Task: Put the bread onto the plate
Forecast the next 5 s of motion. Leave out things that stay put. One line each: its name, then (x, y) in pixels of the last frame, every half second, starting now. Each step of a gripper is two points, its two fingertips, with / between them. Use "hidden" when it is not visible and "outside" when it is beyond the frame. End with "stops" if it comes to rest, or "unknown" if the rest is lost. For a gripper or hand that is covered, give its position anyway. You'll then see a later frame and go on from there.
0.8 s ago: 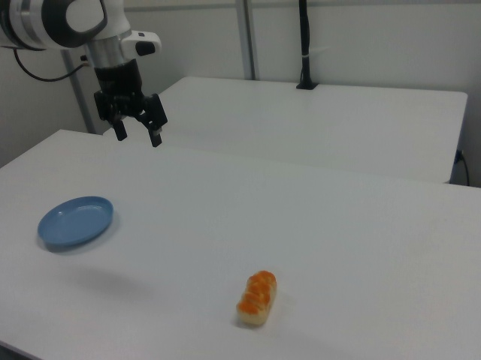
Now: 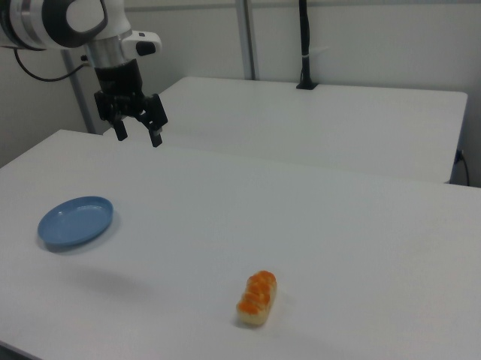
orange-topped bread roll: (257, 298) (257, 298) (257, 298) (257, 298) (257, 298) (257, 298) (257, 298) (255, 287) (250, 261) (245, 236) (206, 210)
gripper: (158, 145)/(126, 140) (159, 145)/(128, 140) (194, 157)/(158, 152) (241, 187)/(200, 178) (271, 258)/(231, 251) (278, 295)/(240, 288) (280, 299)/(242, 292) (271, 303)/(251, 299) (270, 297)/(255, 295) (265, 253)/(249, 251) (231, 205)/(216, 203)

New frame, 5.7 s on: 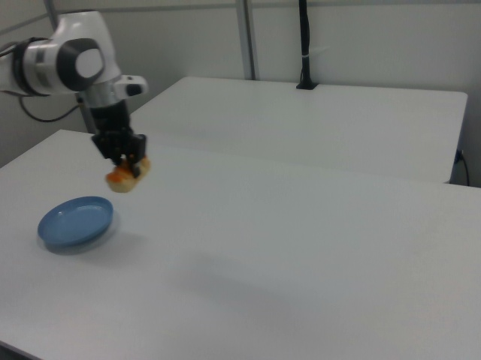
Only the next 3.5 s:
orange-topped bread roll: (128, 174) (108, 188) (89, 202) (73, 214) stops
gripper: (140, 176)/(128, 175) (90, 187)/(80, 185) (79, 207)/(69, 204) (81, 216)/(69, 212) (86, 209)/(64, 202) (101, 181)/(77, 175) (141, 155)/(109, 153) (153, 142)/(117, 140)

